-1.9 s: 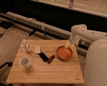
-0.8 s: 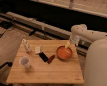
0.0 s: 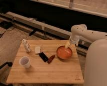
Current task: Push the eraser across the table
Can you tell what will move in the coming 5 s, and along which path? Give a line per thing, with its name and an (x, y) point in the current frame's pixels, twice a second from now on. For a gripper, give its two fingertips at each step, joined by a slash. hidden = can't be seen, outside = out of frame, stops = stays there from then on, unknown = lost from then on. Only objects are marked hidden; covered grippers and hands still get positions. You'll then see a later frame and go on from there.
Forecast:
black eraser: (44, 57) (44, 57) (44, 57) (44, 57) (44, 57) (44, 57) (44, 57) (44, 57) (43, 58) (43, 59) (41, 62)
robot's right gripper: (66, 49)/(75, 46) (66, 49)/(75, 46) (65, 49)/(74, 46) (58, 49)/(66, 44) (51, 50)/(58, 45) (48, 52)/(54, 45) (47, 53)/(53, 46) (46, 54)/(51, 47) (46, 55)/(51, 47) (45, 57)/(50, 48) (44, 60)/(48, 51)

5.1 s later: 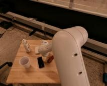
black eraser: (41, 62) (39, 63) (39, 63) (39, 63) (39, 63) (39, 63) (39, 64) (39, 67) (39, 69) (38, 71) (38, 74)
robot's right gripper: (44, 61)/(48, 52) (43, 65)/(47, 55) (43, 64)/(46, 55) (43, 57)/(47, 49) (40, 56)/(44, 48) (39, 58)/(43, 49) (41, 59)/(44, 50) (41, 60)/(44, 50) (43, 65)/(45, 55) (44, 68)/(45, 58) (44, 71)/(45, 60)

